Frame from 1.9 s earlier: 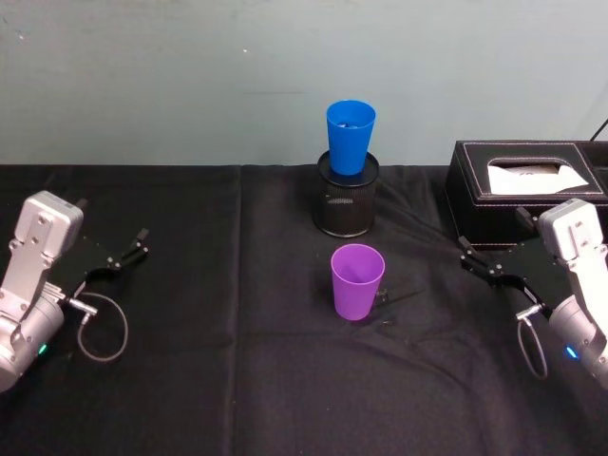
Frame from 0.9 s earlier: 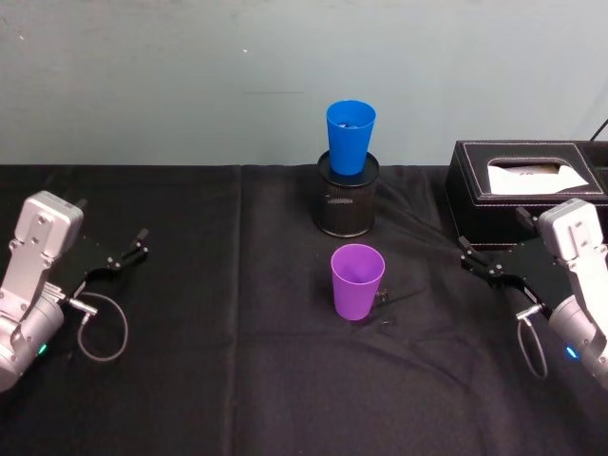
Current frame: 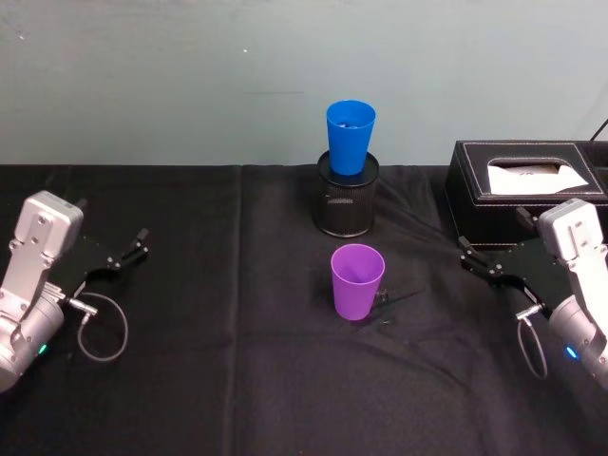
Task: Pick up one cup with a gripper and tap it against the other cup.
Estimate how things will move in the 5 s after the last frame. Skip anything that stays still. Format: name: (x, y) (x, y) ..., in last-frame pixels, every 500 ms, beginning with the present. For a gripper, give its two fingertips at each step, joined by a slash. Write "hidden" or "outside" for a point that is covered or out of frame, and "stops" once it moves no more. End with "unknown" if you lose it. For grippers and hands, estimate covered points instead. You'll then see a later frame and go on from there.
purple cup: (356, 280) (356, 280) (356, 280) (352, 276) (354, 262) (359, 245) (365, 230) (369, 224) stops
robot's right gripper: (463, 242)/(517, 213) (454, 267)/(506, 234) (379, 306)/(424, 271) (338, 284)/(381, 251) (316, 283)/(358, 252) (323, 266)/(356, 242) (342, 224)/(376, 201) stops

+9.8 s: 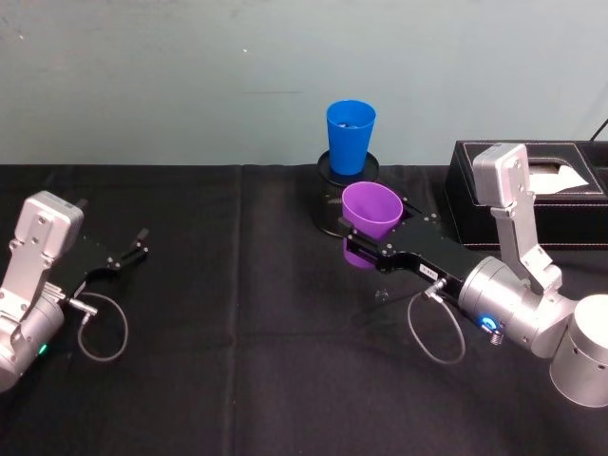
purple cup: (369, 223) (369, 223) (369, 223) (369, 223) (369, 223) (369, 223) (367, 219) (367, 202) (368, 180) (369, 170) (366, 167)
robot's right gripper: (341, 224)/(375, 201) (341, 224)/(375, 201) (341, 224)/(375, 201) (341, 224)/(375, 201) (341, 224)/(375, 201) (341, 224)/(375, 201) (341, 224)/(375, 201) (343, 195)/(375, 175) (341, 177)/(376, 161) (344, 164)/(379, 151) (339, 160)/(373, 148)

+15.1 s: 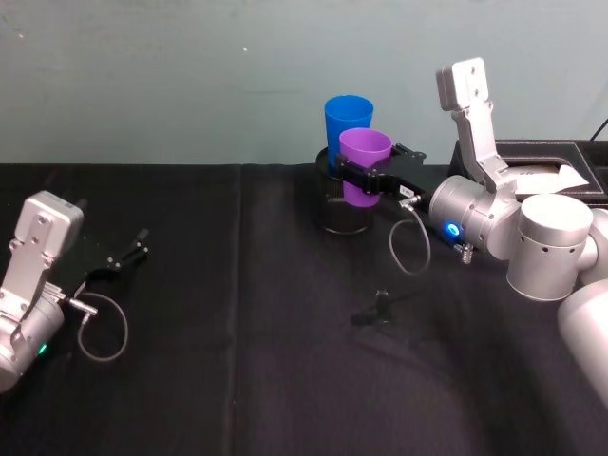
purple cup: (364, 166) (364, 166) (364, 166) (364, 166) (364, 166) (361, 205) (358, 244) (355, 273) (351, 277) stops
robot's right gripper: (338, 160)/(372, 148) (338, 160)/(372, 148) (338, 160)/(372, 148) (338, 160)/(372, 148) (338, 160)/(372, 148) (337, 169)/(371, 155) (332, 238)/(366, 218) (329, 272)/(362, 253) (325, 266)/(371, 241) (407, 203)/(465, 187) (452, 221)/(511, 214)

